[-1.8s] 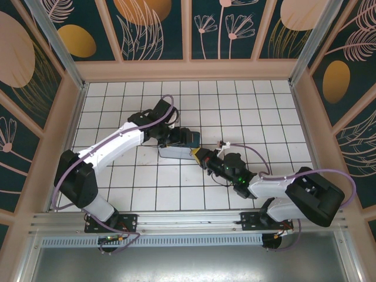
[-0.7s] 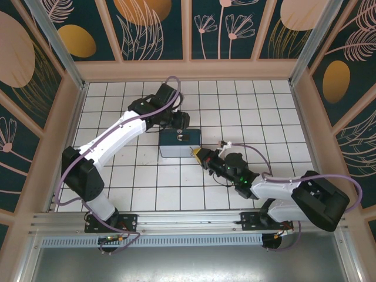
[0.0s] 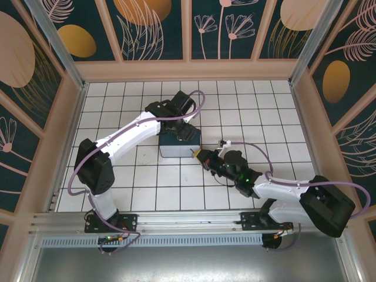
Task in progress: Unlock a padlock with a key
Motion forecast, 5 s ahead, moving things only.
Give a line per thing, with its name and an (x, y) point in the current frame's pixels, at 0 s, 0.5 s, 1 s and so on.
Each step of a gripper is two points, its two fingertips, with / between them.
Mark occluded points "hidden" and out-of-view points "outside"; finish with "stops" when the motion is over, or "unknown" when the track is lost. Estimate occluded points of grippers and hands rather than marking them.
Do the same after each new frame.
robot's left gripper: (181, 123)/(191, 130) (180, 124)/(190, 132) (181, 118)/(192, 126) (179, 125)/(190, 132) (178, 128)/(189, 135) (176, 121)/(189, 129) (176, 127)/(188, 134) (176, 129)/(186, 136) (185, 125)/(196, 131) (195, 131)/(204, 136) (190, 133)/(199, 137)

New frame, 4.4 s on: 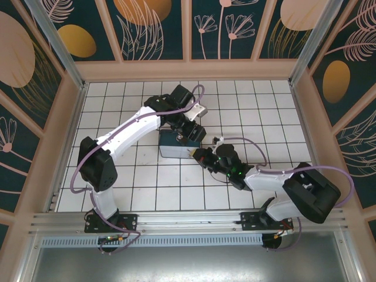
small silver key: (189, 152) (196, 149) (197, 148) (194, 149) (191, 149) (190, 147) stops
robot's left gripper: (194, 130)/(204, 136) (191, 134)/(200, 138) (190, 136)/(198, 140) (189, 133)/(198, 137) (171, 127)/(177, 128) (177, 131)/(182, 132) (176, 134)/(183, 136) stops
robot's right gripper: (191, 153)/(191, 153) (198, 149)/(198, 149) (198, 148)/(198, 148) (196, 149)/(196, 149) (192, 151)/(192, 151) (191, 148)/(191, 148) stops

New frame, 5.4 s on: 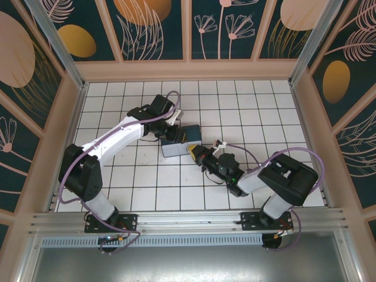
small silver key: (188, 147) (187, 147) (187, 147) (187, 146) (187, 144) (186, 142) (186, 140) (188, 139) stops
robot's left gripper: (177, 135)/(182, 136) (177, 135)/(182, 136) (177, 135)/(183, 136) (178, 135)/(183, 136) (178, 135)/(183, 136) (180, 134)/(184, 135) (178, 132)/(183, 133) (180, 132)/(185, 133) (180, 128)/(186, 129) stops
robot's right gripper: (189, 147)/(189, 147) (188, 146)/(188, 146) (188, 146)/(188, 146) (187, 145)/(187, 145) (187, 143)/(187, 143) (187, 142)/(187, 142) (184, 138)/(184, 138) (190, 139)/(191, 143) (197, 134)/(199, 134) (194, 141)/(196, 138) (192, 143)/(194, 139)

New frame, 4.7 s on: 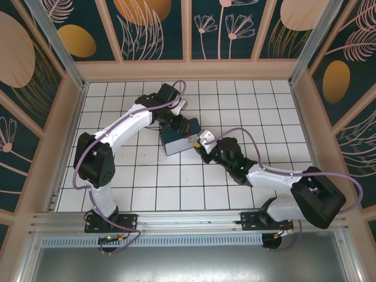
robot's right gripper: (193, 142)/(195, 140) (190, 143)/(193, 138) (188, 140)/(191, 136) (187, 139)/(189, 136) (188, 137)/(188, 137) (187, 136)/(187, 136) (187, 135)/(187, 135) (185, 136)/(185, 136) (180, 137)/(183, 136) (181, 135)/(182, 135) (183, 135)/(183, 135)

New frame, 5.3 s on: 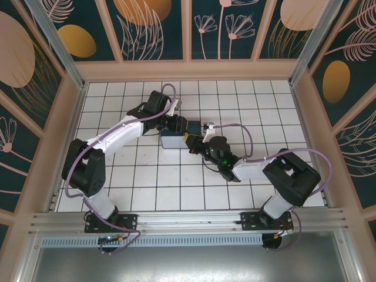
robot's left gripper: (180, 123)/(187, 124) (179, 124)/(186, 123) (172, 120)/(180, 119) (160, 114)/(169, 112) (157, 129)/(165, 127) (161, 122)/(169, 121) (164, 121)/(171, 120) (172, 126)/(178, 124) (170, 120)/(178, 118) (158, 114)/(167, 112) (163, 121)/(170, 119)
robot's right gripper: (185, 135)/(186, 135) (186, 134)/(187, 134) (188, 134)/(188, 134) (188, 136)/(190, 137) (191, 129)/(195, 129) (184, 129)/(190, 128) (182, 130)/(187, 129) (182, 132)/(187, 132) (183, 129)/(190, 130) (178, 131)/(187, 130) (182, 132)/(189, 131)

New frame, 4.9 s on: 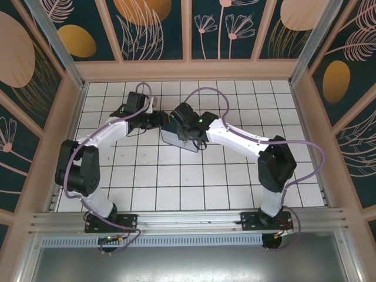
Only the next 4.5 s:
dark teal lock box: (181, 134) (190, 132) (190, 132) (190, 132) (190, 132) (190, 131) (193, 130) (196, 130) (197, 126) (198, 122)
small silver key: (185, 141) (198, 137) (197, 138) (197, 139) (197, 138) (200, 137) (201, 136) hidden hidden hidden
robot's left gripper: (162, 120)/(169, 118) (160, 118)/(169, 116) (171, 107)/(180, 106) (175, 109)/(184, 109) (176, 109)/(183, 109) (175, 112)/(181, 111) (174, 119)/(179, 119) (177, 124)/(182, 124) (177, 123)/(185, 123) (181, 117)/(190, 118)
robot's right gripper: (181, 132)/(188, 131) (192, 128)/(198, 127) (192, 128)/(200, 126) (193, 130)/(202, 128) (191, 131)/(201, 129) (193, 130)/(199, 129) (197, 129)/(203, 128) (200, 127)/(205, 127) (203, 120)/(207, 120) (202, 115)/(206, 116)

